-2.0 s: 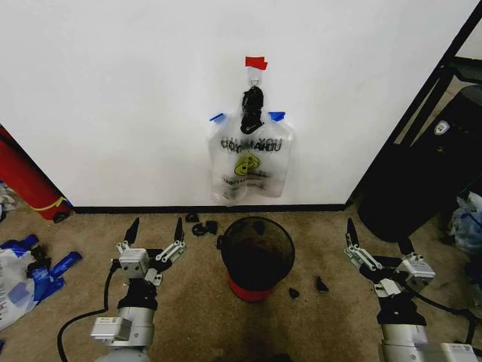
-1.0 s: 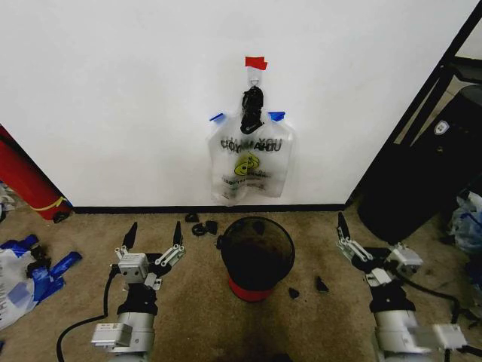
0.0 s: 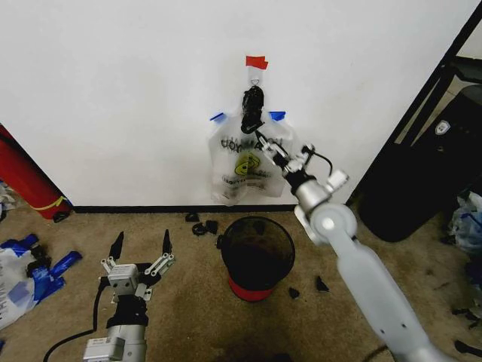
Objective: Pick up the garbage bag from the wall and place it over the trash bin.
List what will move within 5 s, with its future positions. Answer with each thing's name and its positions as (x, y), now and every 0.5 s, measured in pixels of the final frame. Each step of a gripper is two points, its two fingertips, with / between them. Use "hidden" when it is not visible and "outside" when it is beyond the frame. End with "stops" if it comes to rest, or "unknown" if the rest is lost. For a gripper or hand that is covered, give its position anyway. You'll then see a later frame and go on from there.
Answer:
translucent plastic bag with blue handles: (251, 153) (251, 153) (251, 153) (251, 153) (251, 153) (250, 154) (250, 155) (258, 165) (265, 173) stops
robot's left gripper: (125, 233)/(167, 231) (119, 232)/(162, 228) (118, 231)/(161, 226) (119, 230)/(161, 226) (121, 232)/(163, 227) (126, 234)/(167, 229) (133, 233)/(174, 229) (143, 230)/(183, 228) (149, 226)/(188, 225) (154, 223)/(193, 223) (182, 207)/(219, 212)
robot's right gripper: (274, 145)/(259, 136) (252, 131)/(238, 119) (253, 133)/(240, 120) (254, 124)/(246, 116) (256, 121)/(256, 121) (260, 127)/(260, 126) (270, 163)/(269, 163) (287, 197)/(287, 197) (296, 223)/(296, 223) (293, 248)/(293, 248) (299, 222)/(299, 222)

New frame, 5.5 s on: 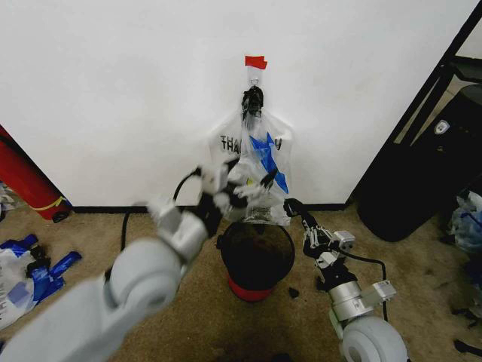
robot's left gripper: (240, 155)/(274, 166) (275, 149)/(303, 162) (265, 156)/(279, 164) (275, 164)/(275, 164) (268, 169)/(268, 169) (270, 168)/(270, 168) (266, 164)/(266, 164) (269, 163)/(269, 163) (271, 164)/(271, 164) (270, 164)/(270, 164) (265, 159)/(265, 159)
robot's right gripper: (302, 212)/(302, 212) (307, 213)/(307, 213) (311, 210)/(311, 210) (315, 208)/(315, 208) (326, 208)/(317, 208) (338, 182)/(309, 196) (304, 172)/(279, 195) (285, 168)/(263, 192) (278, 163)/(261, 185) (274, 178)/(268, 185) (286, 171)/(286, 171)

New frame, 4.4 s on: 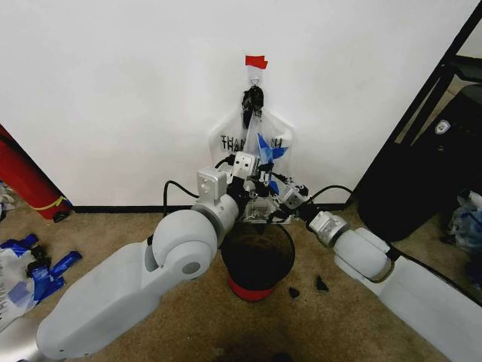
translucent plastic bag with blue handles: (264, 170) (265, 170) (274, 164) (280, 161) (280, 166) (276, 178) (274, 185) (276, 180) (262, 207) (258, 231) (260, 249)
robot's left gripper: (270, 164)/(271, 164) (269, 161)/(269, 161) (243, 161)/(244, 161) (227, 185)/(228, 185) (211, 173)/(211, 173) (200, 185)/(200, 185) (197, 173)/(197, 173) (185, 148)/(185, 149) (201, 189)/(201, 189) (202, 211)/(202, 211) (207, 245)/(207, 245)
robot's right gripper: (273, 174)/(266, 184) (279, 175)/(279, 175) (320, 157)/(320, 157) (343, 168)/(343, 168) (356, 176)/(356, 176) (358, 189)/(357, 189) (359, 179)/(359, 179) (376, 132)/(376, 132) (326, 175)/(326, 175) (318, 210)/(318, 210) (320, 244)/(320, 243)

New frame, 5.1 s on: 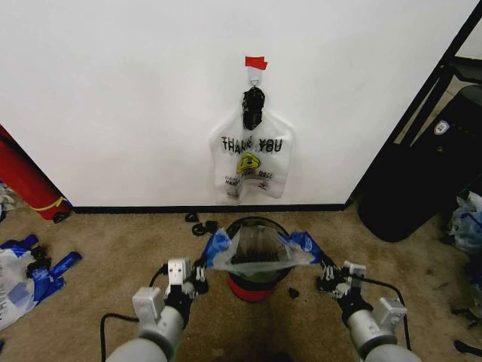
black mesh trash bin with red base: (256, 259) (256, 259) (256, 258) (256, 258) (256, 259) (256, 259) (256, 259) (256, 259) (256, 259) (257, 257) (255, 246)
robot's left gripper: (206, 251)/(206, 251) (206, 294)/(206, 294) (212, 292)/(212, 292) (216, 280)/(216, 280) (197, 295)/(213, 298) (187, 252)/(221, 257) (200, 208)/(229, 218) (232, 205)/(254, 218) (234, 217)/(248, 225) (240, 223)/(242, 224) (231, 214)/(231, 214)
robot's right gripper: (320, 250)/(320, 250) (320, 273)/(320, 273) (320, 267)/(320, 267) (319, 256)/(319, 256) (332, 265)/(316, 265) (358, 245)/(327, 243) (409, 212)/(367, 216) (442, 234)/(393, 235) (446, 232)/(397, 231) (448, 233)/(400, 231) (451, 231)/(402, 228)

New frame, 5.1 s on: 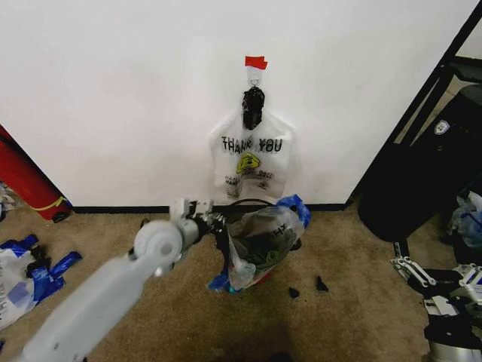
translucent plastic bag with blue handles: (261, 243) (248, 248) (243, 258) (243, 260) (243, 261) (243, 261) (243, 261) (243, 261) (244, 262) (244, 264) (248, 263)
black mesh trash bin with red base: (254, 244) (241, 252) (234, 259) stops
robot's left gripper: (228, 214)/(229, 214) (205, 232)/(205, 231) (203, 246)/(204, 245) (199, 246)/(206, 243) (180, 231)/(204, 225) (190, 234)/(222, 237) (192, 215)/(223, 218) (190, 213)/(220, 214) stops
robot's right gripper: (449, 231)/(401, 228) (423, 228)/(379, 226) (418, 230)/(374, 229) (413, 231)/(369, 230) (386, 234)/(347, 232) (325, 238)/(295, 236) (296, 243)/(268, 242) (284, 252)/(258, 250) (278, 255)/(259, 253) (270, 257)/(267, 256) (268, 256)/(267, 256)

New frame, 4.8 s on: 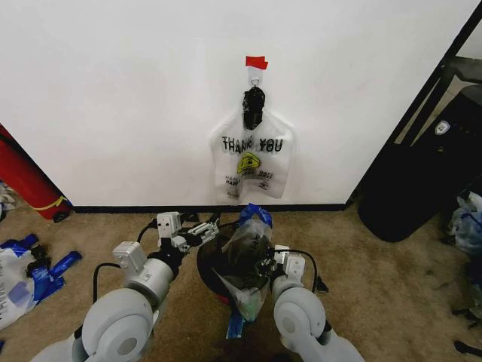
translucent plastic bag with blue handles: (245, 265) (252, 260) (255, 258) (261, 257) (262, 258) (260, 258) (254, 259) (249, 262) (245, 262) (258, 253) (270, 244)
black mesh trash bin with red base: (235, 262) (242, 256) (245, 254) (251, 255) (252, 256) (252, 256) (252, 256) (251, 256) (251, 257) (264, 248) (276, 238)
robot's left gripper: (189, 213)/(219, 211) (203, 212)/(234, 213) (226, 212)/(256, 217) (239, 213)/(262, 216) (251, 216)/(261, 218) (251, 213)/(251, 213) (224, 209)/(224, 209) (210, 214)/(210, 214) (199, 223)/(199, 223) (203, 222)/(214, 224) (216, 238)/(244, 238)
robot's right gripper: (268, 257)/(268, 257) (275, 248)/(275, 248) (277, 246)/(277, 246) (284, 246)/(284, 246) (286, 247)/(286, 247) (286, 248)/(286, 248) (286, 249)/(285, 249) (285, 249)/(285, 249) (285, 243)/(285, 243) (294, 243)/(294, 243) (308, 242)/(308, 242)

